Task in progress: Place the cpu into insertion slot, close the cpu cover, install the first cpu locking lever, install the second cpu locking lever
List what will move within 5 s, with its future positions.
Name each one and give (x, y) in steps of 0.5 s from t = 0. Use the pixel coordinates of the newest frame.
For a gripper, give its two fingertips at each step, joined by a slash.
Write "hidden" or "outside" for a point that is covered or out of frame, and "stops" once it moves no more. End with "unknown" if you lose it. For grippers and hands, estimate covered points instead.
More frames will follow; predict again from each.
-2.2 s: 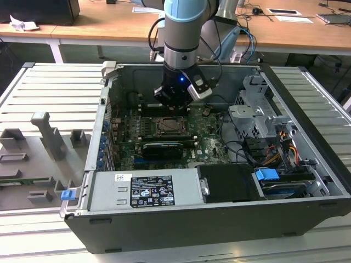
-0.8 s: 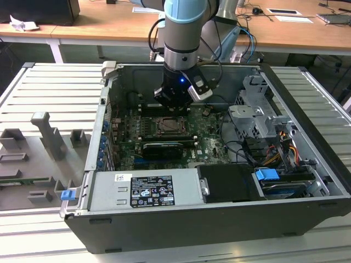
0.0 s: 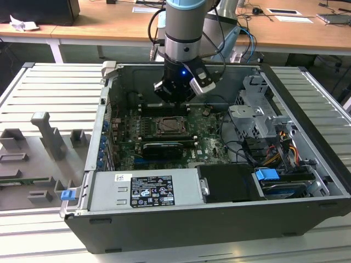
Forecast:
gripper: (176, 114)/(176, 114) (176, 113)/(176, 113) (176, 114)/(176, 114) (177, 115)/(176, 115) (177, 116)/(177, 116) (177, 117)/(177, 117) (178, 118)/(177, 118) (178, 122)/(177, 122) (178, 124)/(178, 124) (178, 126)/(178, 126) (178, 128)/(177, 128)

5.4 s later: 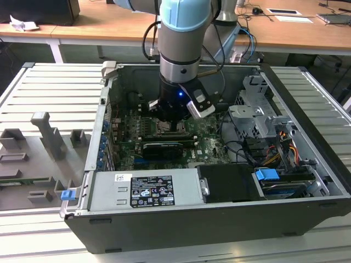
gripper: (174, 130)/(174, 130) (170, 133)/(170, 133) (165, 134)/(165, 134) (163, 136)/(162, 136) (162, 135)/(162, 135) (162, 137)/(161, 137) (160, 137)/(160, 137) (158, 138)/(157, 138) (157, 137)/(157, 137) (155, 137)/(155, 137) (155, 134)/(155, 134)

